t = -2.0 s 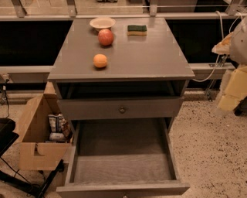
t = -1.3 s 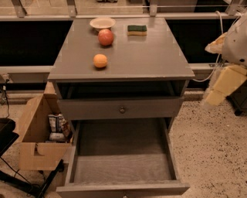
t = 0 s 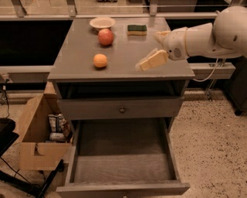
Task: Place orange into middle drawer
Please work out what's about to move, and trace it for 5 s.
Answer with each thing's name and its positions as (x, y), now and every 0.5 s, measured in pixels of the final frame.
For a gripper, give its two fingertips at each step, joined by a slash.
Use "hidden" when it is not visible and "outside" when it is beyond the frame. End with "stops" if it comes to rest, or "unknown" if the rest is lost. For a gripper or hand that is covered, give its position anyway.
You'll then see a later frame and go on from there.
orange: (100, 61) (100, 61) (100, 61) (100, 61) (100, 61) (98, 61) (95, 62) stops
robot gripper with yellow fingers: (138, 68)/(154, 35) (133, 68)/(150, 36) (116, 67)/(134, 37) (100, 66)/(118, 38) (90, 68)/(105, 41) (86, 68)/(96, 49) (85, 66)/(90, 55) stops

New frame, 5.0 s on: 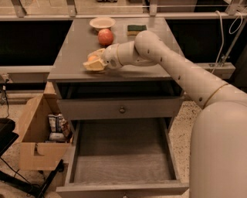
orange: (94, 62) (94, 62) (94, 62) (92, 63) (88, 65) (90, 65) (89, 63) (89, 60) (92, 51) (103, 51) (124, 69)
robot gripper with yellow fingers: (85, 65)/(89, 56) (85, 65)/(89, 56) (85, 65)/(89, 56) (84, 68)/(91, 54) (83, 78)/(96, 49) (83, 76)/(94, 51) (81, 70)/(88, 56) (81, 66)/(88, 54) (85, 58)/(91, 46) (94, 58)/(102, 45) (113, 75)/(125, 62)

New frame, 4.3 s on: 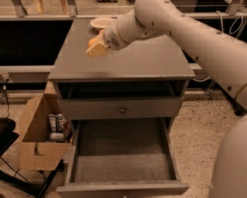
orange: (95, 45) (117, 63) (139, 81) (155, 101) (158, 125) (160, 142) (157, 143) (149, 143) (139, 144) (133, 147) (132, 149)
robot gripper with yellow fingers: (88, 52)/(95, 39) (107, 69)/(118, 56) (126, 86)/(140, 74) (141, 105)/(156, 93) (146, 128)/(157, 119) (150, 144)/(159, 137) (147, 145)/(155, 139) (141, 145)/(147, 139) (132, 146)/(138, 142) (127, 149)/(132, 144) (126, 150)/(131, 146)

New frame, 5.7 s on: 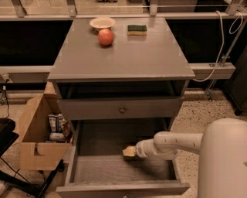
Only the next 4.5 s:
orange: (130, 151) (107, 156) (97, 153) (92, 148) (93, 148) (96, 154) (100, 154) stops
robot gripper with yellow fingers: (124, 152)/(129, 147) (116, 155)/(128, 148) (117, 155)/(129, 148) (117, 155)/(129, 148) (117, 155)/(129, 148) (121, 153)/(129, 147) (126, 151)/(128, 149) (133, 143)/(135, 141) (145, 128)/(148, 125) (158, 113)/(160, 110)

